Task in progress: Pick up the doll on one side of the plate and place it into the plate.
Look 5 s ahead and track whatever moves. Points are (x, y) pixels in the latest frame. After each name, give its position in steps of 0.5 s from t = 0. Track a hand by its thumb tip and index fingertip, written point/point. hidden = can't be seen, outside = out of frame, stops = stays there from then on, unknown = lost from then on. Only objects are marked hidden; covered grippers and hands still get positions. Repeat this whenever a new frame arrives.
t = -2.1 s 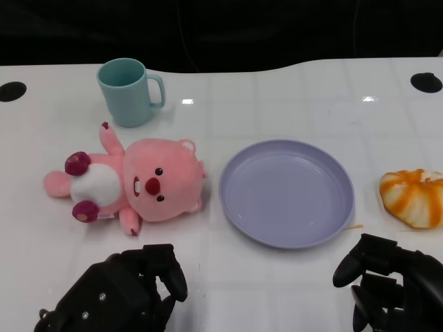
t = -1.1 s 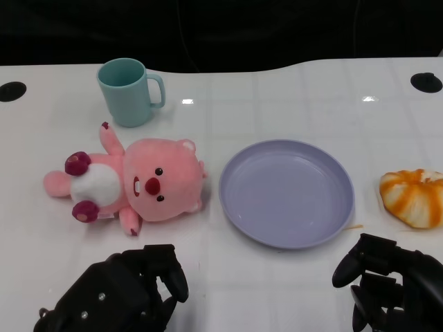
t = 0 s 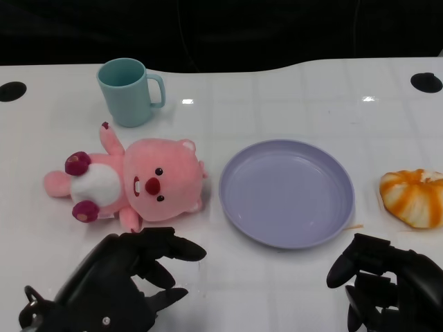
left robot hand: (187, 291)/(205, 255) (182, 279)/(196, 224) (167, 256)/(181, 187) (149, 231)/(162, 151) (127, 214)/(140, 136) (111, 210)/(126, 141) (107, 208)/(123, 145) (107, 205)/(122, 149) (109, 206)/(120, 155) (109, 208)/(118, 159) (107, 210)/(115, 162)
right robot hand: (347, 286)/(330, 285) (347, 286)/(330, 285) (349, 287)/(333, 285) (351, 288)/(335, 286) (353, 289)/(336, 288) (353, 291)/(337, 290) (354, 294)/(337, 293) (354, 297)/(337, 296) stops

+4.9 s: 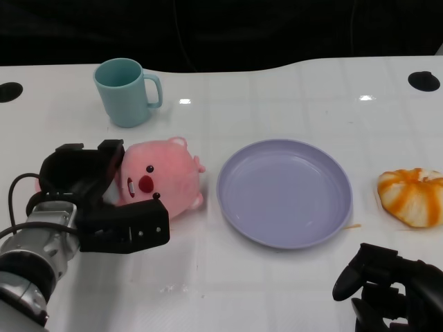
pink plush doll: (129, 184) (120, 187) (132, 165) (170, 152) (214, 151) (261, 157) (279, 170) (285, 170) (283, 179) stops
left robot hand: (109, 210)/(116, 162) (101, 212)/(109, 164) (115, 188)/(123, 138) (151, 175)/(162, 124) (195, 174)/(207, 122) (242, 179)/(254, 128) (260, 187)/(272, 138) (267, 188)/(282, 120) (271, 178)/(290, 94) (278, 174)/(287, 94) (258, 192)/(273, 111)
right robot hand: (353, 299)/(336, 298) (351, 300)/(334, 299) (355, 302)/(338, 300) (353, 301)/(336, 300) (350, 303)/(333, 302) (348, 306)/(330, 305) (345, 309)/(328, 307) stops

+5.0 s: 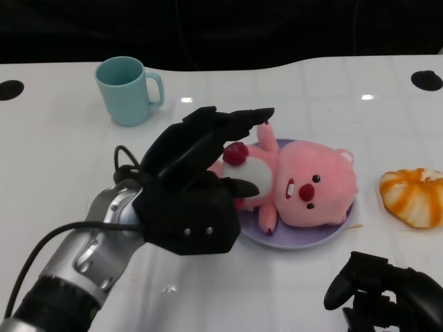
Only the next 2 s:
left robot hand: (258, 192)/(273, 111) (227, 196)/(260, 166) (209, 233)/(234, 214) (192, 269)/(209, 262) (178, 298)/(188, 301)

